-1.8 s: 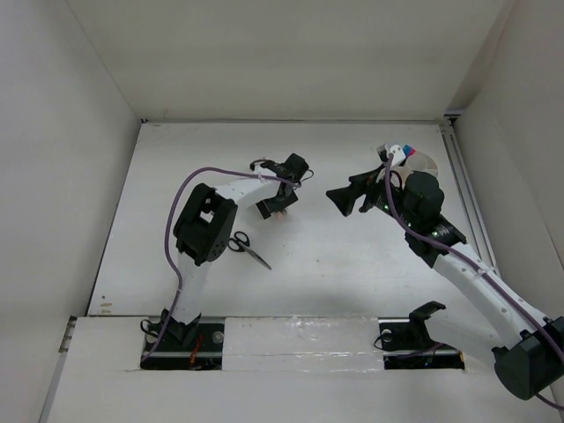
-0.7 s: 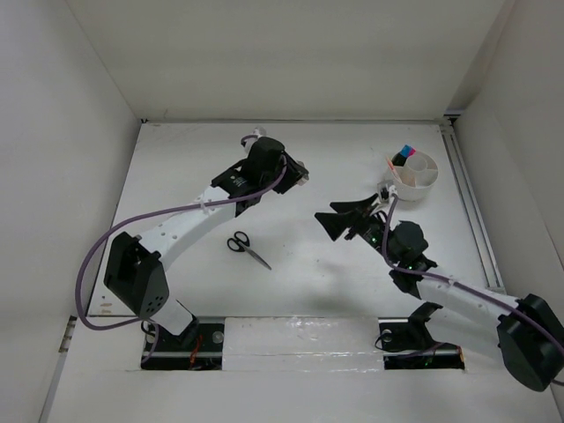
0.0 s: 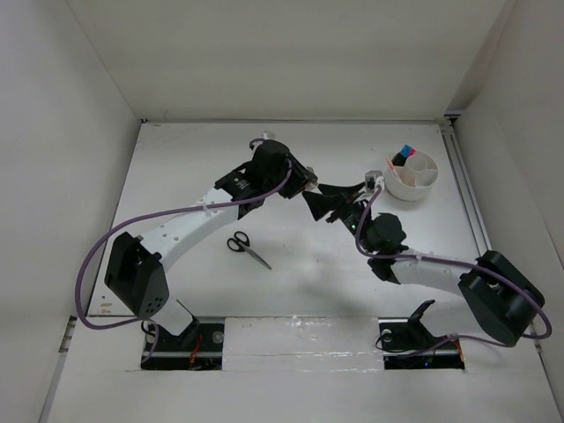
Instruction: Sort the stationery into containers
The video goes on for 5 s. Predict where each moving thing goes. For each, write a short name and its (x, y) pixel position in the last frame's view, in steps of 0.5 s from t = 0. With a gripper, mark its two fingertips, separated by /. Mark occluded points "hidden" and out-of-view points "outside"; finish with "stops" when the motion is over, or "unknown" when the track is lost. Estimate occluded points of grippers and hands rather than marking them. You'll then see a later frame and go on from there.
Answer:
robot's left gripper: (310, 183)/(315, 178) (310, 181)/(315, 177) (308, 179)/(313, 174) (308, 179)/(314, 174) (307, 183)/(319, 174) (286, 185)/(311, 166) (264, 193)/(293, 177) (224, 202)/(253, 187) (219, 202)/(251, 189) (221, 203)/(252, 191) (224, 202)/(255, 190)
robot's right gripper: (303, 191)/(317, 185) (299, 182)/(312, 178) (301, 177)/(307, 175) (303, 177)/(309, 175) (311, 178)/(318, 175) (338, 173)/(345, 172) (434, 154)/(442, 160) (444, 162)/(451, 169) (433, 165)/(440, 171) (424, 165)/(432, 170) (431, 169)/(438, 174)

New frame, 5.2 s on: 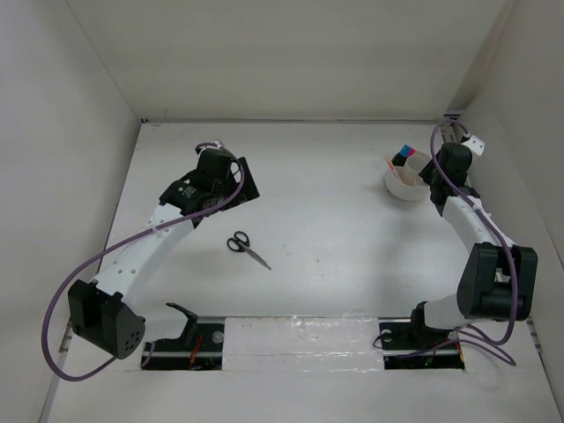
black-handled scissors: (247, 249) (247, 249) (247, 249) (247, 249) (247, 249) (247, 249) (247, 249) (246, 249) (262, 233) (280, 202) (293, 184)
robot's left gripper: (224, 203)/(256, 191) (225, 203)/(256, 193) (226, 203)/(257, 192) (225, 203)/(256, 192) (210, 220)/(238, 200) (207, 258)/(228, 239) (214, 259)/(230, 246) (224, 249)/(226, 248) (242, 227)/(243, 227) (271, 165)/(272, 165) (277, 166)/(278, 166)
robot's right gripper: (429, 168)/(437, 173) (426, 172)/(434, 177) (425, 174)/(432, 179) (422, 166)/(440, 178) (367, 156)/(390, 160) (329, 173)/(350, 171) (321, 175)/(342, 172) (320, 174)/(340, 170) (325, 180)/(338, 173) (311, 191)/(322, 182) (293, 189)/(302, 177)

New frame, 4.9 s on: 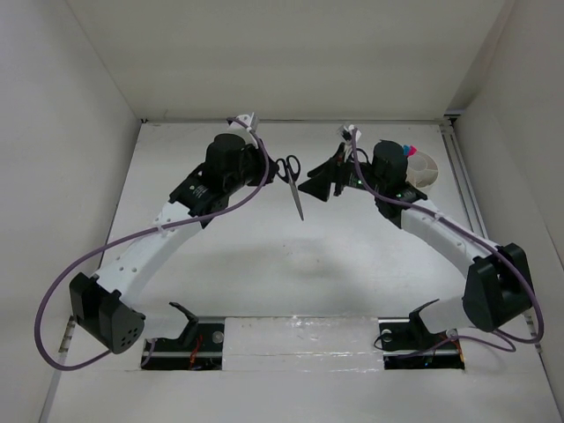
black-handled scissors: (293, 183) (294, 186) (297, 189) (317, 175) (376, 138) (401, 146) (422, 147) (434, 135) (436, 133) (431, 141) (423, 151)
robot's left gripper: (276, 165)/(277, 165) (279, 167)/(280, 167) (281, 172)/(282, 172) (251, 173)/(284, 170) (226, 207)/(259, 207) (235, 207)/(267, 210) (240, 209)/(271, 212) (240, 210)/(271, 213) stops
robot's right gripper: (298, 187)/(306, 175) (284, 188)/(291, 176) (285, 176)/(285, 175) (309, 162)/(310, 160) (372, 123)/(373, 122) (408, 127)/(410, 127) (420, 133)/(421, 133) (435, 118)/(437, 117) (436, 120)/(437, 119) (431, 123)/(432, 122) (421, 140)/(422, 140)

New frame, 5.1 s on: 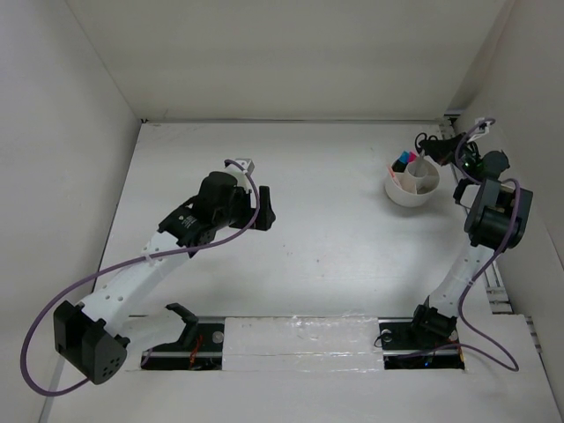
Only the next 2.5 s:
robot's left gripper: (244, 211)/(274, 216) (244, 211)/(274, 216) (243, 210)/(274, 215) (238, 208)/(270, 212) (205, 206)/(238, 198) (165, 198)/(197, 177)
robot's right gripper: (420, 141)/(421, 141) (416, 146)/(422, 145) (418, 139)/(430, 134) (413, 139)/(424, 134) (369, 127)/(398, 113) (369, 192)/(403, 189)

